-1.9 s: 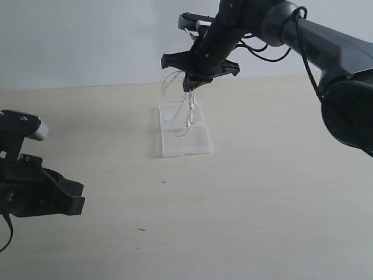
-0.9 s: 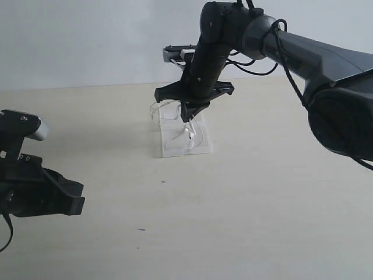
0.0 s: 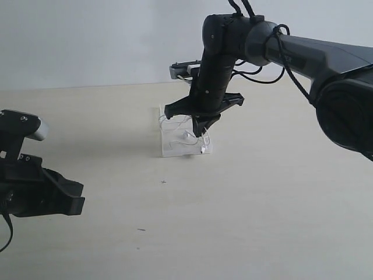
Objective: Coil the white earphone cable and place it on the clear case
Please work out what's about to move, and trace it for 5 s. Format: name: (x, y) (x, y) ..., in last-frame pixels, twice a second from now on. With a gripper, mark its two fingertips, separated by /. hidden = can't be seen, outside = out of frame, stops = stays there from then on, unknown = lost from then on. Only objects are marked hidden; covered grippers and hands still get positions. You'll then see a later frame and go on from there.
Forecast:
white earphone cable: (186, 134) (185, 131) (185, 131) (189, 130) (191, 128) (193, 125) stops
robot's left gripper: (79, 191)/(79, 191) (79, 191)/(79, 192) (81, 193)/(82, 193) (81, 193)/(81, 193) (81, 193)/(81, 194) (81, 194)/(82, 194) (69, 186)/(69, 186) stops
robot's right gripper: (196, 134)/(197, 134) (189, 129)/(190, 129) (182, 132)/(190, 130) (172, 129)/(201, 126) (171, 124)/(202, 121) (180, 93)/(207, 91) (275, 63)/(275, 63) (341, 88)/(341, 88) outside outside outside

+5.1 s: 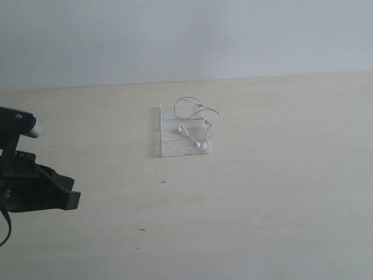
robot's left gripper: (69, 186)/(69, 186) (69, 186)/(69, 186) (69, 186)/(69, 186) (69, 186)/(69, 186) outside outside outside outside outside outside outside

